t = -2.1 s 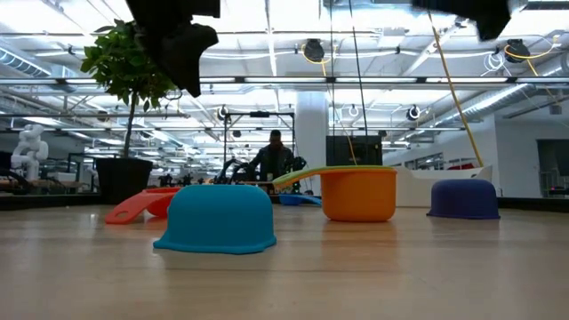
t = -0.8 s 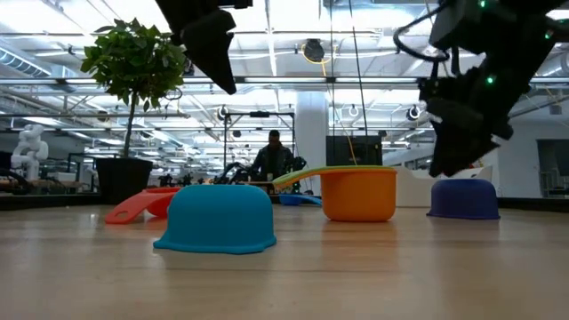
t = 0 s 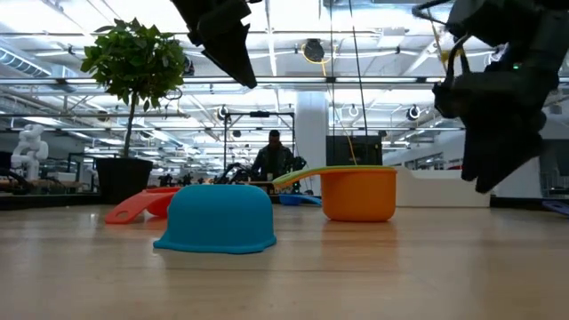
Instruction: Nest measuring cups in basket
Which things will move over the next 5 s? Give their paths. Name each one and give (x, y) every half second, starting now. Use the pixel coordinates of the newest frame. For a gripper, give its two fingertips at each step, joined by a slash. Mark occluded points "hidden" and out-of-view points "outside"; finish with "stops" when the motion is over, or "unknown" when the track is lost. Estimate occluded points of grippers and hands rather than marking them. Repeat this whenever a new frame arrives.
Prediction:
purple measuring cup: (564, 208) (564, 208) (564, 208) (565, 212) hidden hidden hidden hidden hidden (549, 173) (527, 139)
robot's left gripper: (249, 84)/(255, 87) (249, 84)/(255, 87) (249, 84)/(256, 87) (249, 83)/(256, 87) (249, 83)/(256, 87) (250, 83)/(256, 87) (251, 82)/(258, 85) (252, 82)/(258, 85) (252, 82)/(258, 85) (252, 82)/(258, 86) (265, 76)/(272, 77)
robot's right gripper: (468, 164)/(484, 174) (507, 172)/(520, 169) (528, 188)/(546, 184) (511, 194)/(526, 197) (480, 170)/(487, 184) (554, 166)/(537, 175) outside/(547, 192) outside/(566, 211) outside/(567, 208) (531, 151)/(507, 154) (491, 56)/(465, 65)

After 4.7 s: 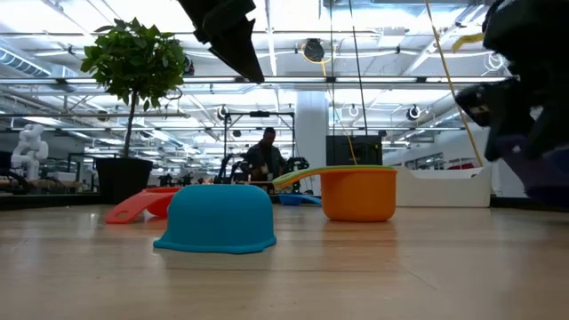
purple measuring cup: (549, 173) (512, 116) (503, 61) (497, 31) (494, 9) (496, 4) (499, 3) (500, 4) (494, 4) (469, 10) (380, 8)
robot's left gripper: (256, 80)/(263, 83) (268, 76)/(274, 75) (307, 56)/(312, 46) (342, 12)/outside outside outside outside outside outside outside outside
robot's right gripper: (514, 121)/(489, 127) (484, 16)/(458, 29) outside outside outside outside outside outside outside outside outside

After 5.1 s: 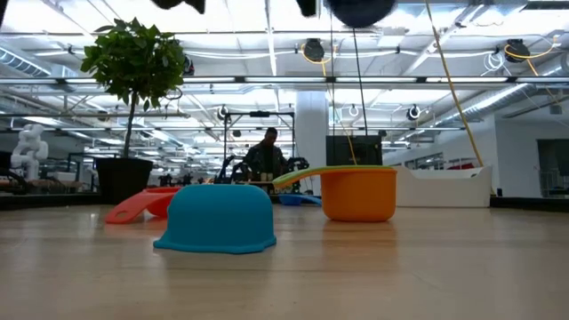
purple measuring cup: (360, 7) hidden hidden hidden hidden hidden hidden hidden hidden (353, 11) (349, 15)
robot's right gripper: outside outside outside outside outside outside outside outside outside outside (398, 1)/(398, 1)

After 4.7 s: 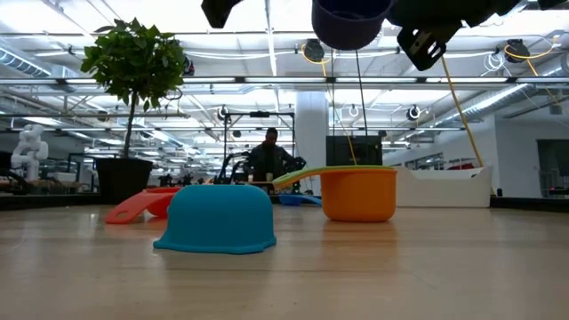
purple measuring cup: (349, 15) (349, 16) (349, 16) (351, 17) (353, 19) (357, 20) (366, 22) (375, 23) (368, 67) (356, 119) (359, 138)
robot's left gripper: outside outside outside (290, 2)/outside outside outside outside outside (345, 37)/(346, 37) (330, 71)/(331, 70) (338, 84)/(339, 81)
robot's right gripper: outside (398, 1)/(398, 1) (399, 2)/(398, 2) (399, 3)/(399, 3) (409, 3)/(409, 3) (411, 3)/(408, 9) (421, 31)/(412, 55) (453, 26)/(442, 54) outside outside outside

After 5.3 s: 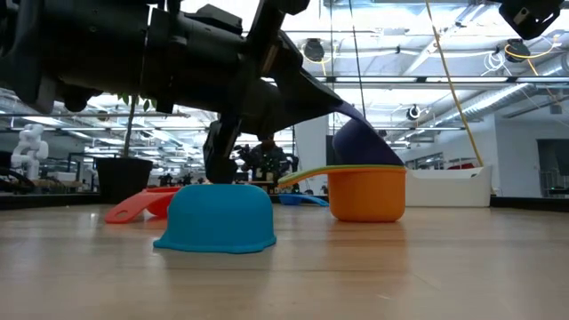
purple measuring cup: (364, 145) (357, 149) (359, 174) (360, 180) (360, 180) (360, 180) (359, 180) (359, 180) (372, 180) stops
orange measuring cup: (360, 194) (359, 194) (359, 194) (359, 194) (359, 194) (359, 194) (360, 194) (361, 194) (376, 195) stops
green measuring cup: (355, 184) (354, 184) (354, 184) (354, 184) (354, 184) (354, 184) (355, 184) (357, 184) (372, 184) stops
robot's left gripper: (338, 101)/(339, 98) (327, 128)/(341, 107) (270, 130)/(304, 101) (320, 53)/(388, 31) (338, 124)/(398, 121) (326, 147)/(383, 158) (307, 175)/(359, 190) (323, 200)/(350, 207) (329, 204)/(348, 208) (307, 179)/(346, 184) (243, 93)/(265, 87)

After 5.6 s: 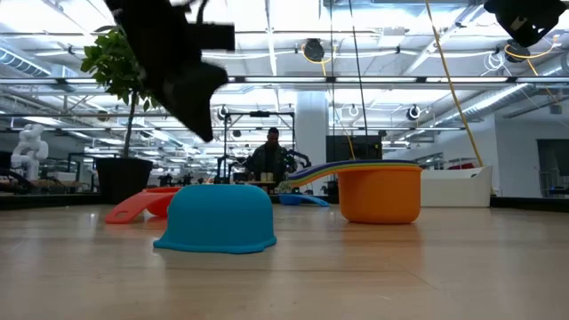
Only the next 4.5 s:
yellow measuring cup: hidden hidden hidden hidden hidden (257, 175) (310, 97) (340, 18) hidden hidden
robot's left gripper: (198, 131)/(211, 141) (208, 159)/(221, 168) (216, 166)/(231, 176) (218, 184)/(230, 193) (227, 195)/(230, 197) (250, 179)/(250, 179) (302, 109)/(300, 111) (322, 24)/(321, 26) outside outside
robot's right gripper: outside outside (469, 0)/(448, 16) (429, 32)/(419, 38) (409, 30)/(405, 36) (401, 28)/(404, 32) (400, 23)/(404, 38) outside outside outside

